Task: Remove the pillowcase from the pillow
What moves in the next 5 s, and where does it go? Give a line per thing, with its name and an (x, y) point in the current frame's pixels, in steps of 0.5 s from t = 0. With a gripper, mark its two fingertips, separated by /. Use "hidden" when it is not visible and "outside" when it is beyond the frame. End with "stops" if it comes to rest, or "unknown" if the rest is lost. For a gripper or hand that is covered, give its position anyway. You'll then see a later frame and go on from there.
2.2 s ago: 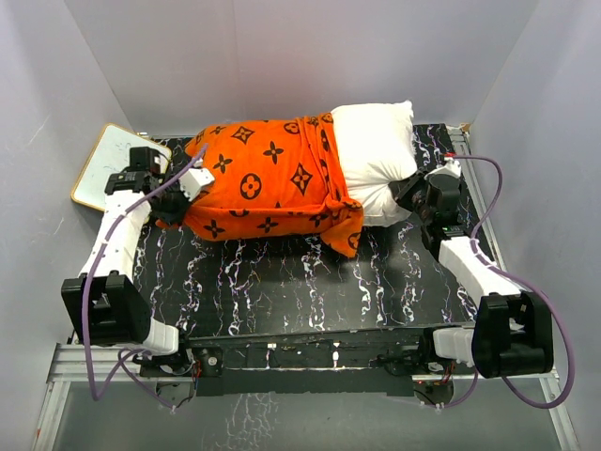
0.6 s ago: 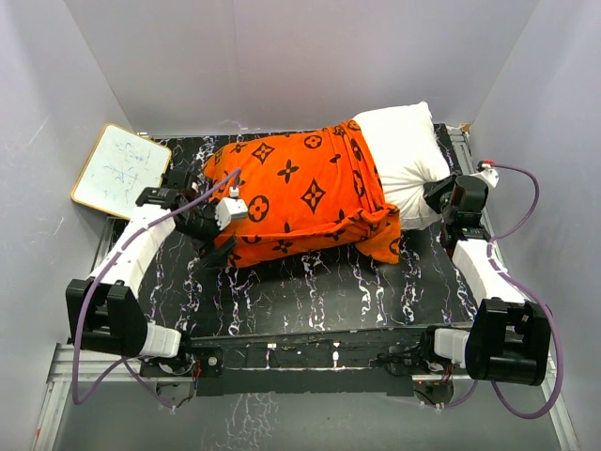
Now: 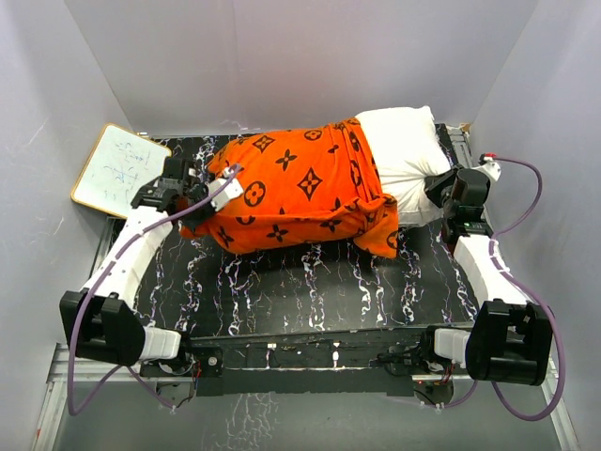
orange patterned pillowcase: (298, 189) (290, 171) (282, 184) (292, 191) (295, 203) (302, 232) (299, 233) (282, 240) (268, 247) (267, 255) (267, 262)
white pillow: (331, 179) (328, 168) (323, 176) (330, 180) (335, 187) (338, 208) (328, 214) (309, 219) (299, 211) (295, 216) (293, 226)
robot's left gripper: (203, 218)/(204, 220) (172, 162)/(173, 163) (141, 217)/(143, 219) (198, 150)/(214, 169) (274, 169)/(280, 180) (275, 226)/(275, 231) (270, 227)/(270, 229) (240, 211)/(246, 225) (160, 182)/(180, 201) (236, 106)/(251, 119) (285, 134)/(285, 134)
robot's right gripper: (429, 177)/(431, 178) (431, 169)/(433, 171) (411, 178)/(412, 179) (426, 161)/(440, 173) (439, 114)/(466, 133) (409, 102)/(436, 118) (347, 131)/(371, 135) (334, 142)/(336, 141) (324, 96)/(325, 95) (315, 112)/(315, 109) (302, 139)/(301, 125)

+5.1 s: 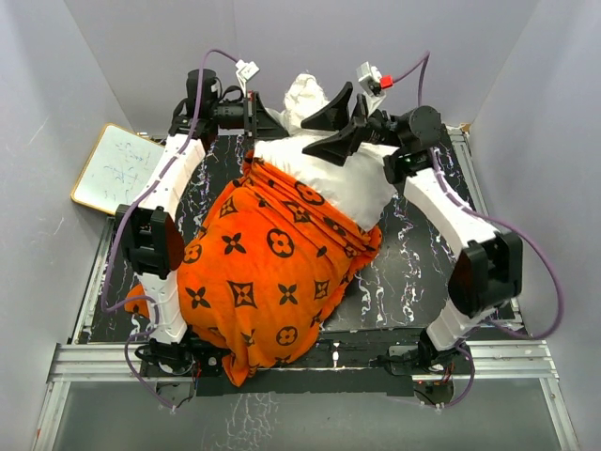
orange patterned pillowcase: (267, 264) (266, 265) (266, 267) (264, 266) (264, 265) (263, 259) (268, 248) (265, 229) (253, 192) (249, 162) (271, 199)
white pillow: (292, 229) (292, 230) (293, 231) (294, 229) (296, 227) (297, 222) (302, 218) (301, 208) (293, 183) (288, 156) (306, 185)
robot's left gripper: (292, 137)/(292, 137) (299, 131)/(299, 132) (305, 135)/(305, 135) (309, 132)/(309, 132) (182, 86)/(203, 104) (146, 212)/(163, 236) (173, 233)/(181, 252) (189, 239)/(195, 253) (196, 161)/(197, 163) (194, 139)/(196, 141) (220, 217)/(221, 219)
robot's right gripper: (302, 149)/(300, 125) (344, 136)/(356, 111) (311, 166)/(311, 136) (299, 144)/(300, 141) (327, 137)/(330, 134) (355, 108)/(357, 106) (354, 107)/(374, 94) (309, 129)/(333, 125) (334, 133)/(336, 133) (354, 144)/(359, 142) (371, 168)/(402, 166)

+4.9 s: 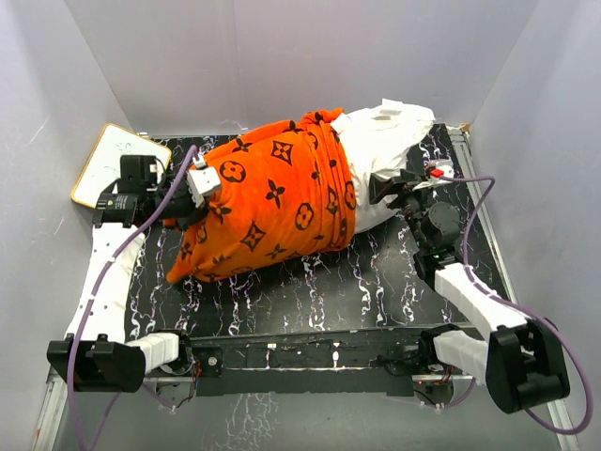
orange patterned pillowcase: (269, 197) (276, 202) (276, 202) (274, 200) (279, 197) (276, 193) (282, 192) (278, 191) (277, 190) (266, 191) (242, 195)
white pillow: (305, 184) (309, 189) (307, 191) (305, 190) (311, 189) (312, 186) (318, 187) (316, 186) (314, 185) (307, 187) (290, 191)
robot's left gripper: (218, 210)/(219, 212) (222, 228)/(223, 230) (221, 230)/(222, 233) (216, 221)/(217, 224) (201, 204)/(202, 206) (180, 180)/(182, 182) (153, 177)/(179, 202) (161, 135)/(182, 168) (196, 160)/(197, 164) (156, 141)/(158, 143) (116, 164)/(118, 165)
robot's right gripper: (366, 172)/(396, 169) (405, 119)/(434, 128) (379, 125)/(394, 128) (372, 134)/(373, 133) (416, 134)/(418, 135) (422, 151)/(424, 151) (426, 156)/(428, 156) (422, 153)/(423, 154) (419, 149)/(420, 149) (422, 151)/(424, 151) (416, 156)/(418, 157)

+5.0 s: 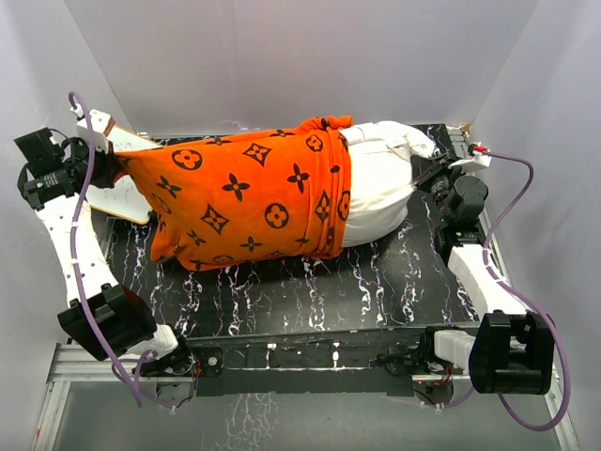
orange patterned pillowcase: (242, 195) (191, 201) (182, 199) (251, 183) (261, 180) (290, 193) (295, 204) (290, 201) (273, 208) (249, 221) (246, 223)
white pillow: (290, 191) (238, 191) (221, 186) (285, 171) (296, 168) (316, 182) (318, 193) (317, 194) (305, 201) (282, 213) (277, 215)
robot's left gripper: (116, 164)/(118, 165) (88, 171)/(90, 171) (111, 159)/(113, 160) (194, 139)/(195, 140) (198, 130)/(200, 132) (219, 152)/(220, 154) (214, 185)/(215, 187) (154, 182)/(155, 184) (176, 78)/(207, 116) (343, 140)/(353, 176) (314, 148)/(327, 176)
robot's right gripper: (416, 156)/(418, 157) (429, 161)/(430, 162) (411, 152)/(427, 159) (352, 184)/(377, 178) (366, 161)/(394, 160) (391, 80)/(423, 89) (397, 125)/(400, 127) (417, 137)/(419, 139) (397, 142)/(399, 143) (372, 154)/(374, 155) (371, 165)/(373, 166)

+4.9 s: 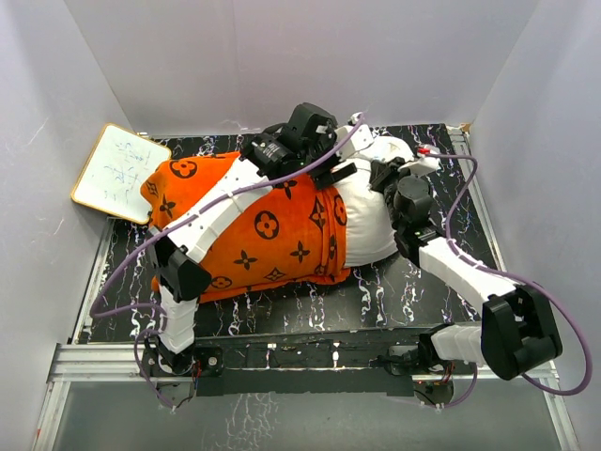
orange patterned pillowcase: (249, 222) (223, 232) (213, 233) (208, 234) (201, 232) (218, 204) (229, 186) (226, 183) (224, 175) (230, 164) (232, 161)
white pillow: (279, 214) (267, 222) (265, 222) (263, 222) (259, 222) (277, 202) (288, 190) (283, 190) (281, 185) (287, 177) (292, 174)
robot's left gripper: (322, 148)/(334, 176) (248, 160)/(263, 183) (252, 174)/(253, 176) (250, 178)/(252, 181) (245, 178)/(246, 180) (285, 141)/(294, 179) (328, 255)/(305, 286) (306, 248)/(287, 269) (284, 241)/(282, 243) (243, 225)/(242, 227) (264, 215)/(264, 217)
robot's right gripper: (372, 163)/(374, 164) (357, 173)/(359, 173) (369, 163)/(393, 171) (348, 170)/(357, 174) (342, 189)/(340, 187) (377, 170)/(379, 171) (411, 172)/(434, 188) (355, 185)/(375, 192) (363, 177)/(365, 177) (383, 172)/(384, 173) (399, 168)/(423, 182)

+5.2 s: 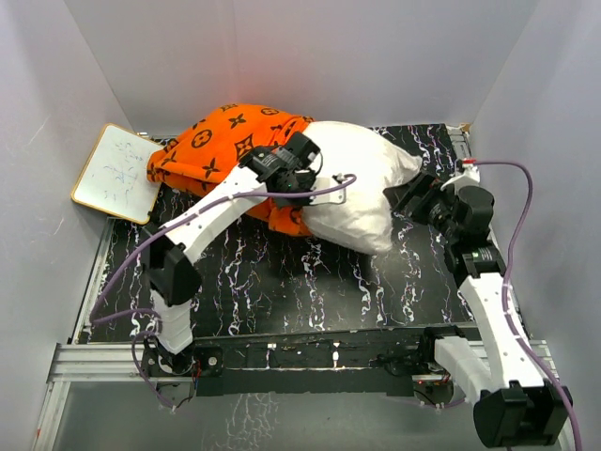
orange patterned pillowcase: (233, 160) (239, 165) (234, 165) (228, 172) (236, 191) (286, 195) (287, 194) (288, 188) (273, 176) (286, 179) (304, 187)
white pillow: (295, 172) (296, 165) (291, 164) (283, 167) (283, 177) (318, 181) (319, 181) (324, 176) (321, 168) (329, 171) (339, 177)
robot's left gripper: (292, 201)/(292, 203) (311, 208)/(311, 210) (301, 211)/(301, 213) (315, 225)/(315, 227) (275, 201)/(274, 240) (187, 220)/(203, 251) (198, 250)/(213, 277) (191, 213)/(192, 214) (133, 183)/(134, 184) (129, 188)/(152, 207) (227, 221)/(237, 253)
robot's right gripper: (385, 188)/(410, 197) (379, 214)/(403, 227) (371, 184)/(383, 197) (344, 177)/(359, 190) (369, 177)/(371, 179) (411, 173)/(413, 175) (411, 172)/(414, 174) (423, 172)/(426, 173) (424, 171)/(426, 172) (426, 172)/(428, 174) (438, 173)/(440, 175)

